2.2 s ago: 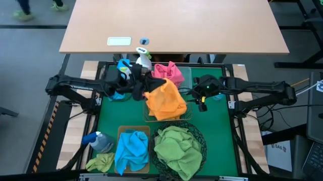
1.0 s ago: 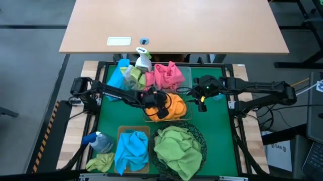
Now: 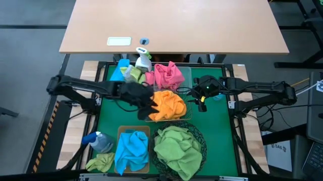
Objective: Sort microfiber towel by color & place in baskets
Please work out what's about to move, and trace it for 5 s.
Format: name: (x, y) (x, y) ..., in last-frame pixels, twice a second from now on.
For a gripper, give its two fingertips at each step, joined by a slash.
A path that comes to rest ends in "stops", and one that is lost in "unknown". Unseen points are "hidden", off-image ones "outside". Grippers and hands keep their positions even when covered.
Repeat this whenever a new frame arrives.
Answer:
robot's left gripper: (158, 106)/(159, 112) (140, 130)/(141, 134) (117, 162)/(122, 164) outside (96, 173)/(103, 176) (95, 161)/(102, 163) (98, 160)/(105, 163) (101, 158)/(108, 160) (105, 162)/(107, 163) (105, 165)/(105, 165) (106, 165)/(107, 166)

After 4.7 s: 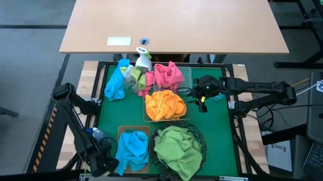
yellow-green towel: (99, 166) (107, 168) (122, 163) (137, 147) (149, 126) (159, 110) (158, 110) (165, 116) (174, 123) (174, 129) (175, 135)
robot's left gripper: (103, 166)/(103, 166) (110, 164)/(110, 165) (120, 164)/(120, 164) (142, 138)/(142, 138) (155, 113)/(155, 113) (159, 105)/(159, 106) (160, 105)/(160, 105) (159, 107)/(160, 109) (159, 105)/(160, 111) (159, 106)/(160, 111) (159, 109)/(159, 115)
robot's right gripper: (188, 102)/(187, 97) (188, 102)/(187, 97) (187, 104)/(185, 99) (181, 105)/(179, 100) (173, 111)/(170, 105) (162, 111)/(161, 104) (160, 112)/(160, 106) (162, 114)/(162, 113) (181, 123)/(181, 123) (194, 143)/(193, 143) (182, 141)/(182, 141)

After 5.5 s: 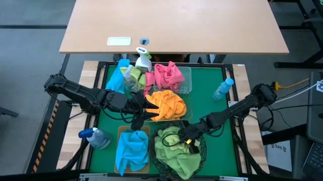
blue towel: (115, 89) (115, 89) (115, 89) (115, 89) (115, 89) (115, 89) (115, 89) (115, 89) (115, 91) (117, 93) (118, 95)
robot's left gripper: (159, 108)/(159, 115) (158, 108)/(159, 114) (154, 106)/(155, 112) (140, 91)/(141, 96) (116, 82)/(120, 85) (110, 83)/(114, 86) (110, 88)/(114, 90) (111, 89)/(115, 91) (116, 93)/(116, 93) (118, 102)/(118, 102) (118, 103)/(118, 103)
robot's right gripper: (179, 144)/(179, 144) (179, 149)/(177, 142) (184, 148)/(181, 139) (191, 144)/(188, 135) (191, 142)/(187, 134) (191, 142)/(187, 133) (191, 142)/(187, 133) (192, 141)/(188, 133) (196, 131)/(193, 123) (197, 123)/(194, 114) (197, 123)/(194, 114)

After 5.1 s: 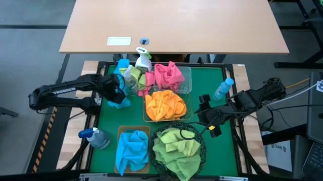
blue towel: (119, 96) (128, 99) (135, 105) (136, 120) (134, 140) (132, 148) stops
robot's left gripper: (120, 102)/(120, 102) (125, 93)/(125, 93) (127, 93)/(127, 93) (128, 127)/(128, 127) (123, 145)/(123, 145) (129, 153)/(129, 153) (133, 152)/(133, 153) (133, 149)/(134, 155) (131, 136)/(132, 142) (129, 108)/(131, 112) (113, 70)/(117, 71)
robot's right gripper: (197, 123)/(194, 114) (197, 123)/(194, 114) (196, 122)/(194, 112) (196, 122)/(194, 112) (196, 122)/(194, 113) (196, 122)/(194, 113) (196, 122)/(194, 113) (196, 122)/(194, 113) (195, 119)/(192, 110) (191, 108)/(190, 100) (187, 106)/(186, 98)

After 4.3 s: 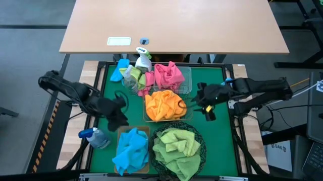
light green towel: (135, 77) (135, 77) (135, 77) (135, 77) (135, 77) (135, 77) (135, 77) (135, 77) (134, 75) (131, 59) (134, 53)
robot's left gripper: (128, 121)/(129, 125) (122, 82)/(126, 84) (111, 64)/(116, 64) (114, 62)/(119, 61) (118, 68)/(122, 67) (119, 70)/(124, 69) (122, 72)/(126, 71) (124, 71)/(125, 71) (125, 65)/(125, 65) (126, 45)/(126, 45) (132, 38)/(132, 38)
robot's right gripper: (193, 112)/(191, 103) (187, 106)/(186, 98) (186, 106)/(185, 98) (186, 107)/(184, 99) (186, 107)/(184, 99) (186, 107)/(184, 99) (186, 107)/(184, 99) (186, 107)/(184, 99) (185, 107)/(184, 99) (182, 106)/(181, 97) (174, 95)/(174, 86)

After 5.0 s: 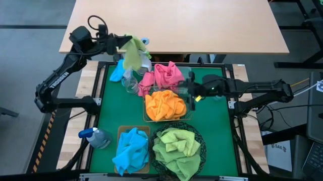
light green towel: (133, 52) (146, 65) (165, 84) (168, 91) (172, 93) (178, 98) (189, 122) (185, 135) (181, 146) (177, 156) (176, 157)
robot's left gripper: (131, 37)/(131, 37) (144, 56)/(144, 56) (161, 70)/(161, 70) (166, 80)/(166, 80) (166, 82)/(166, 83) (165, 84)/(165, 87) (161, 85)/(161, 88) (160, 86)/(160, 89) (160, 87)/(160, 90) (160, 93)/(159, 96) (160, 93)/(159, 96)
robot's right gripper: (175, 97)/(175, 88) (172, 80)/(175, 70) (166, 80)/(169, 70) (162, 81)/(165, 73) (163, 83)/(163, 82) (169, 89)/(169, 88) (180, 114)/(180, 113) (196, 144)/(196, 144) (177, 163)/(177, 163) (165, 163)/(165, 162) (162, 161)/(161, 160)

